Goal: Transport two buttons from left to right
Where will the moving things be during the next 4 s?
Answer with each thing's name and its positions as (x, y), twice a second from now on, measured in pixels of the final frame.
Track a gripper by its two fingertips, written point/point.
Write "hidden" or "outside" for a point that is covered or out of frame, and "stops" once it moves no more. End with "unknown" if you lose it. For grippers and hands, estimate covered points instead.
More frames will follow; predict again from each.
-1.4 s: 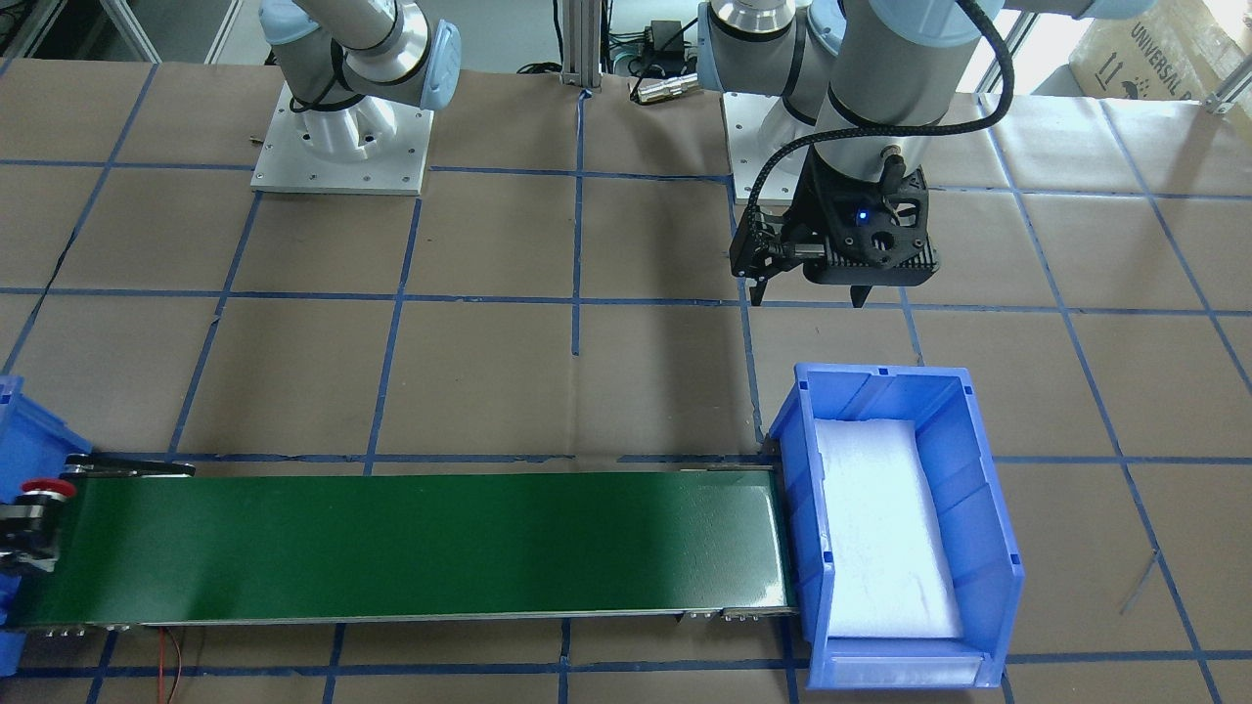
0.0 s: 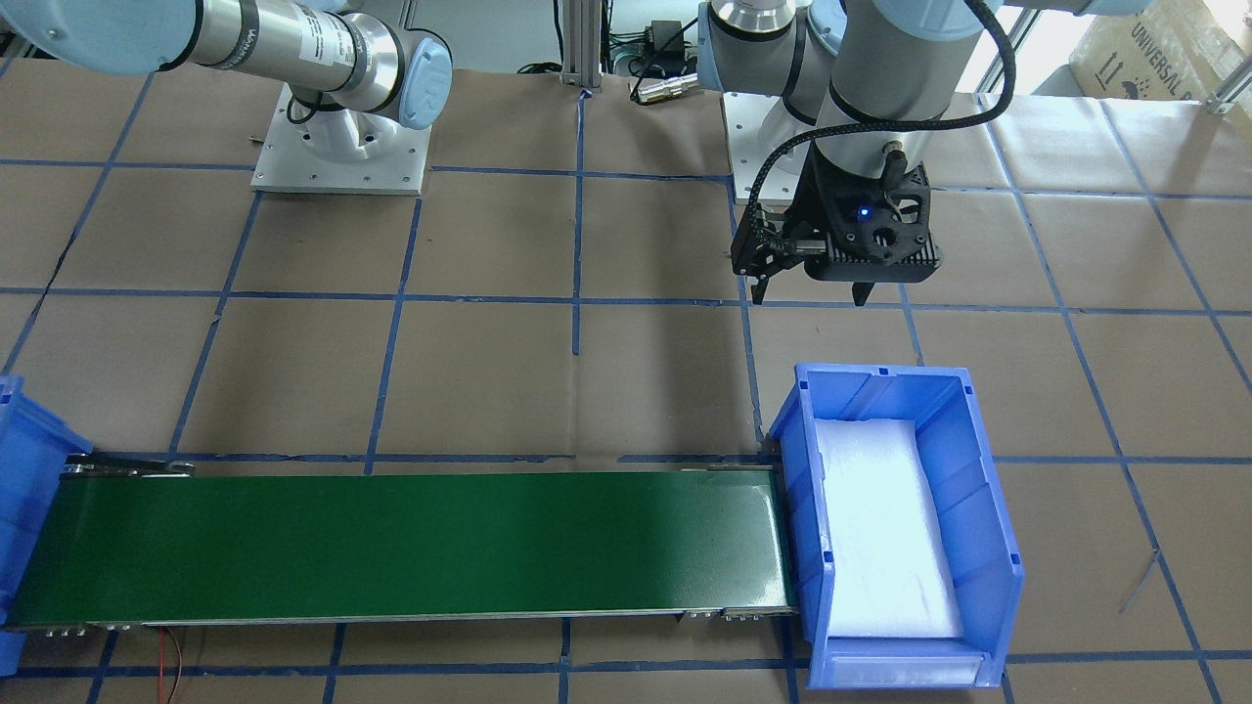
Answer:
robot's right gripper: outside outside outside outside (239, 439)/(127, 451) (339, 338)/(233, 347) (340, 345)/(234, 345) stops

